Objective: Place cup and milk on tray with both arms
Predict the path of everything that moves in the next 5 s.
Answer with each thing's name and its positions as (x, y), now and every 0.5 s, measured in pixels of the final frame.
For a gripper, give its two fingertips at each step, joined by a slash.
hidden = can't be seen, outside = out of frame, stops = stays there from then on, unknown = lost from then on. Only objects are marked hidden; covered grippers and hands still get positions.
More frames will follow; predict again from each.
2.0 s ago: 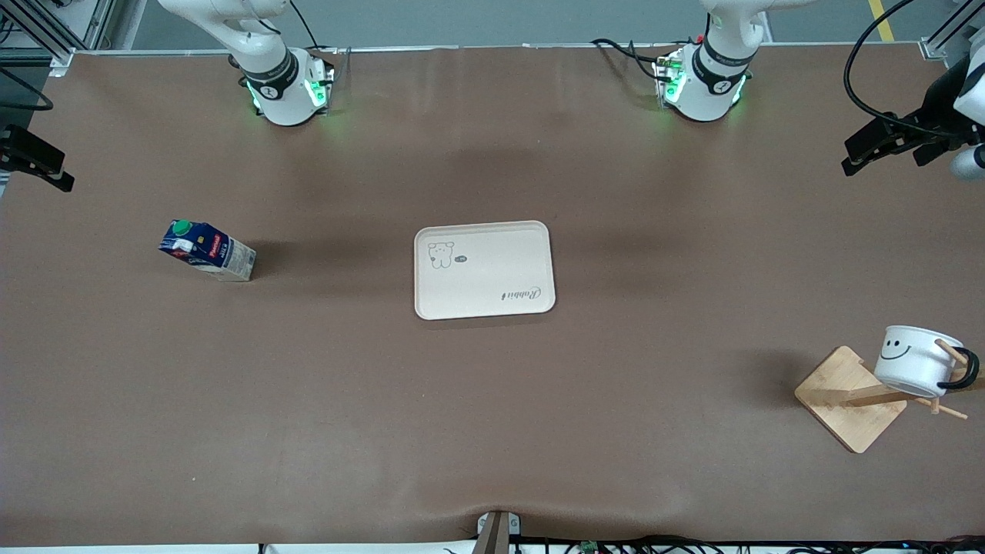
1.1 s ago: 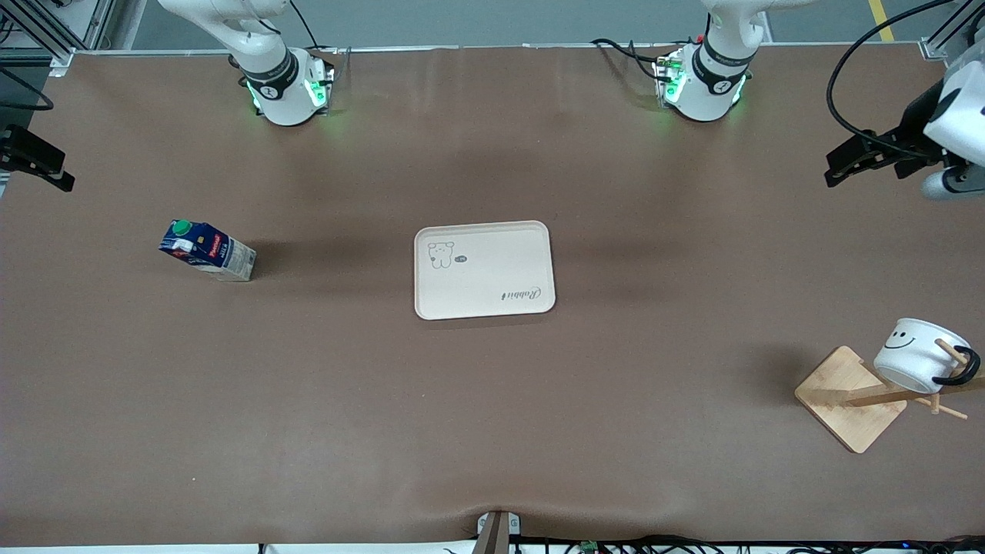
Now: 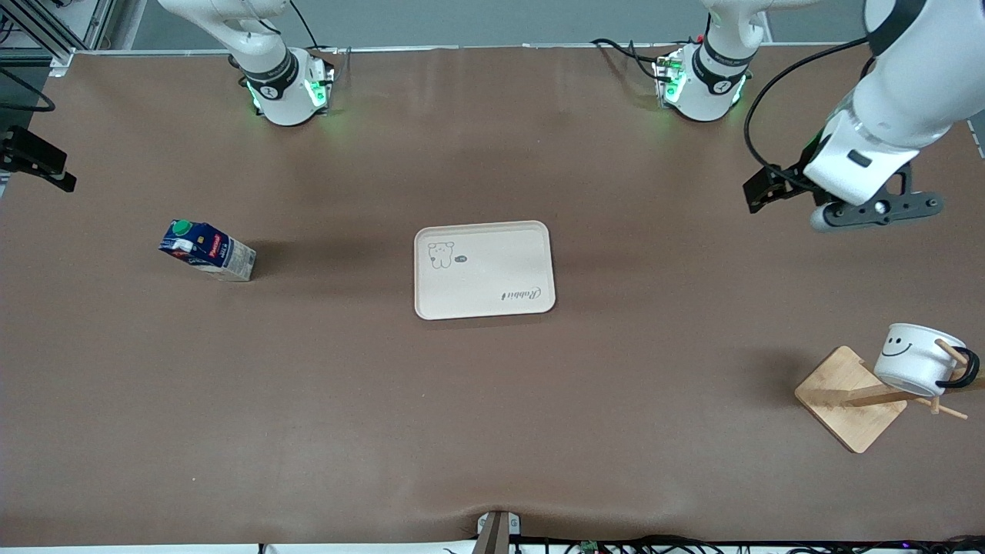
white smiley mug: (922, 359) (922, 360) (922, 358) (922, 357) (922, 359) (922, 359) (922, 359) (922, 360) (917, 360) (879, 349) (786, 322)
robot's left gripper: (752, 208)/(811, 201) (682, 230)/(734, 221) (646, 248)/(693, 238) (695, 272)/(746, 261) (817, 283)/(876, 272) (900, 282)/(959, 282) (908, 313)/(966, 314) (900, 330)/(928, 331) (890, 338)/(894, 338) (861, 322)/(866, 323) (771, 292)/(775, 292)

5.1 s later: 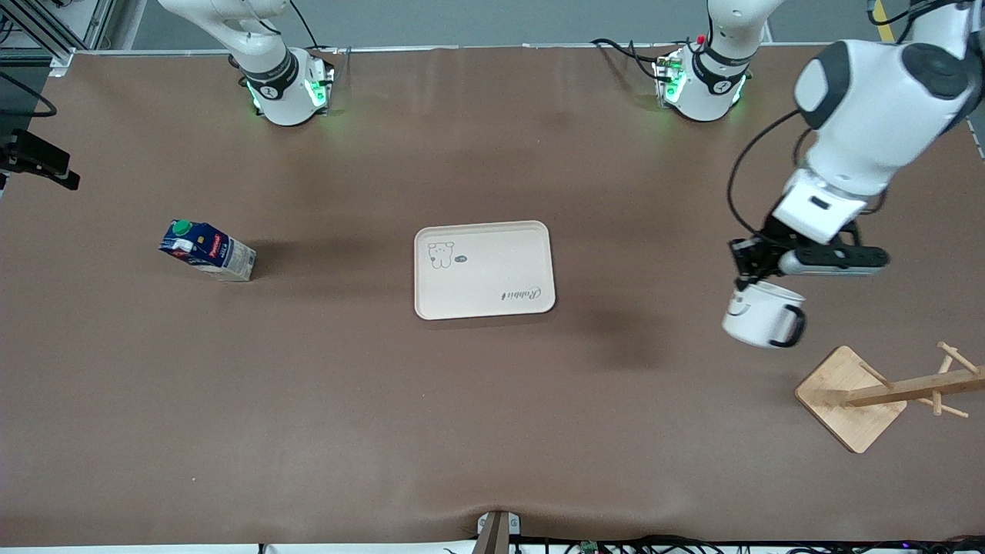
white smiley mug: (763, 315) (659, 285) (562, 249) (513, 236) (518, 237) (522, 238) (530, 235) stops
blue and white milk carton: (209, 251) (209, 251) (209, 251) (209, 251) (209, 251) (209, 251) (209, 251) (209, 251) (209, 251) (211, 249) (233, 240)
robot's left gripper: (739, 287)/(743, 287) (636, 259)/(639, 259) (540, 220)/(543, 220) (488, 217)/(491, 216) (491, 205)/(494, 205) (500, 210)/(503, 210) (509, 221)/(513, 220) (494, 246)/(525, 237) (576, 292)/(624, 275) (678, 282)/(726, 259) (803, 287)/(850, 262)
robot's right gripper: (6, 183)/(75, 183) (22, 194)/(88, 194) (78, 230)/(136, 228) (84, 231)/(140, 226) (112, 241)/(161, 237) (128, 227)/(174, 219) (145, 225)/(190, 221) (152, 220)/(195, 222) (164, 226)/(205, 230) (175, 233)/(203, 236) (187, 219)/(213, 219)

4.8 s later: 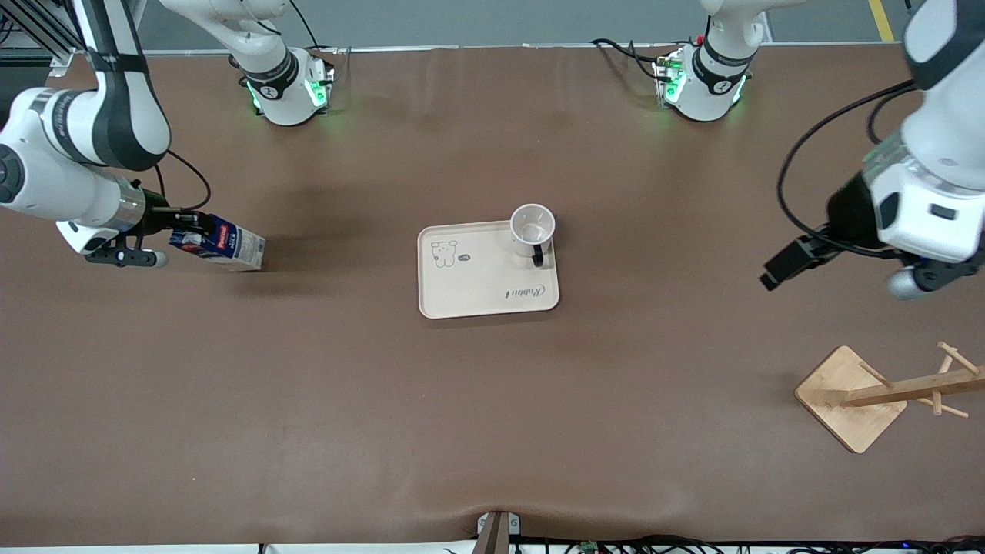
blue and white milk carton: (219, 243) (265, 234) (372, 246) (444, 254) stops
robot's left gripper: (767, 283)/(815, 259) (830, 263)/(884, 243) (863, 209)/(928, 195) (869, 197)/(935, 184) stops
robot's right gripper: (185, 225)/(211, 227) (227, 214)/(257, 209) (360, 222)/(391, 215) (428, 230)/(456, 227) (428, 235)/(456, 232) (429, 241)/(460, 239) (421, 243)/(466, 240) (430, 235)/(476, 231) (358, 233)/(411, 234) (227, 266)/(278, 257) (162, 239)/(217, 222)

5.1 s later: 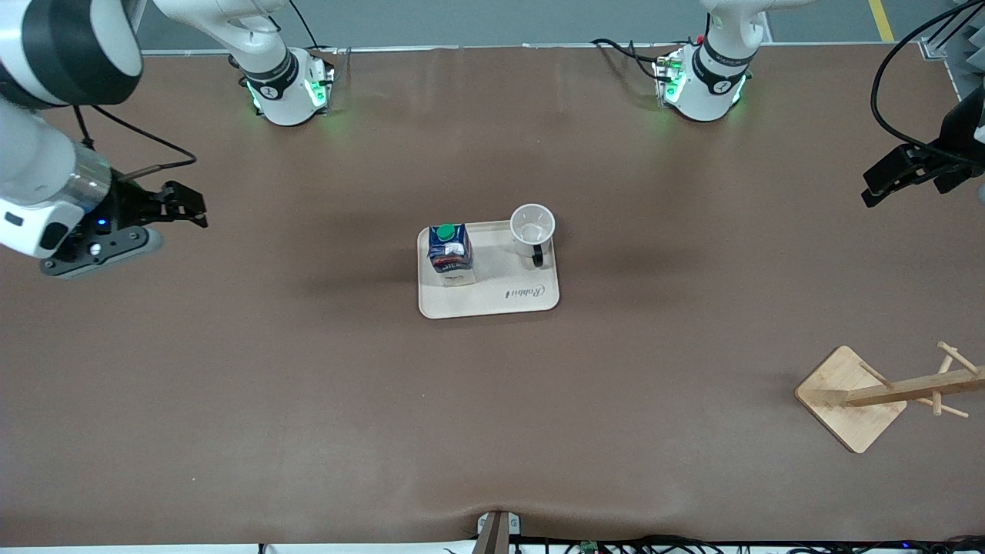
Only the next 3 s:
robot's left gripper: (869, 201)/(935, 189) (870, 201)/(936, 188) (870, 200)/(936, 188) (860, 194)/(926, 183) (857, 186)/(924, 175) (853, 185)/(920, 174) (846, 183)/(913, 173)
robot's right gripper: (147, 241)/(203, 222) (87, 240)/(145, 217) (76, 218)/(138, 197) (86, 211)/(148, 192) stops

